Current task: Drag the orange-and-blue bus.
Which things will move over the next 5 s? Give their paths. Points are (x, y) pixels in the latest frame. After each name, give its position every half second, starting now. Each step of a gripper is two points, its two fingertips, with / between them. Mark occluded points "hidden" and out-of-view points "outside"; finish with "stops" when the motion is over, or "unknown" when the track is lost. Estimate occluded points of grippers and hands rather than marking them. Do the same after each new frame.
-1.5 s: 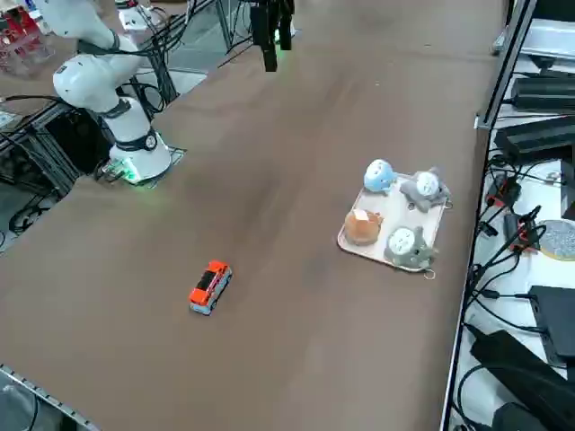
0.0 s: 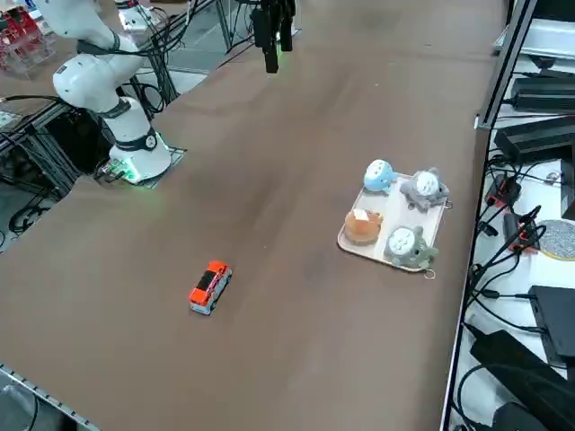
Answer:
gripper: (272, 72)/(286, 51) (255, 80)/(271, 60) (217, 87)/(248, 72) (218, 116)/(258, 115) (215, 199)/(255, 206) (211, 259)/(245, 270) (200, 267)/(233, 278) (190, 274)/(223, 284) (193, 275)/(224, 285) (198, 281)/(218, 287) (199, 280)/(218, 286)

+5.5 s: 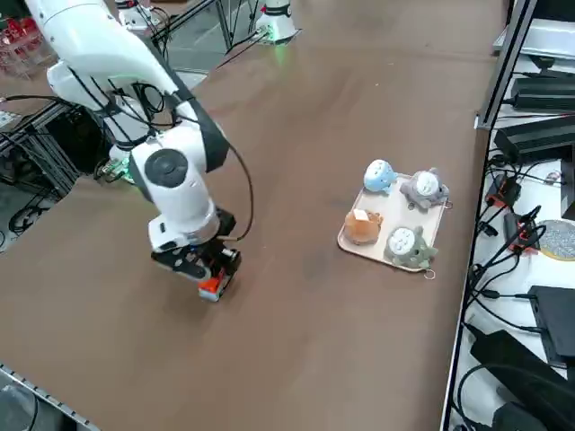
orange-and-blue toy bus: (219, 276) (241, 249) (262, 223) (282, 198) (298, 175) (309, 157) (315, 144) (319, 134) (321, 130) stops
gripper: (211, 266)/(230, 273) (237, 235)/(255, 242) (255, 214)/(272, 221) (275, 190)/(292, 195) (294, 167)/(310, 171) (304, 150)/(319, 154) (311, 138)/(326, 142) (315, 129)/(329, 133) (316, 123)/(331, 127) (313, 118)/(336, 125) (312, 109)/(336, 117)

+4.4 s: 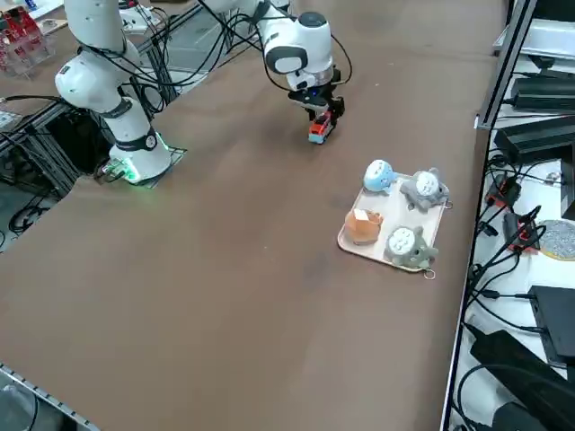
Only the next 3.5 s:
gripper: (313, 120)/(335, 125) (311, 114)/(335, 121) (312, 94)/(340, 100) (298, 91)/(328, 94) (285, 96)/(314, 90) (275, 95)/(298, 77) (274, 76)/(289, 53) (264, 72)/(277, 52)

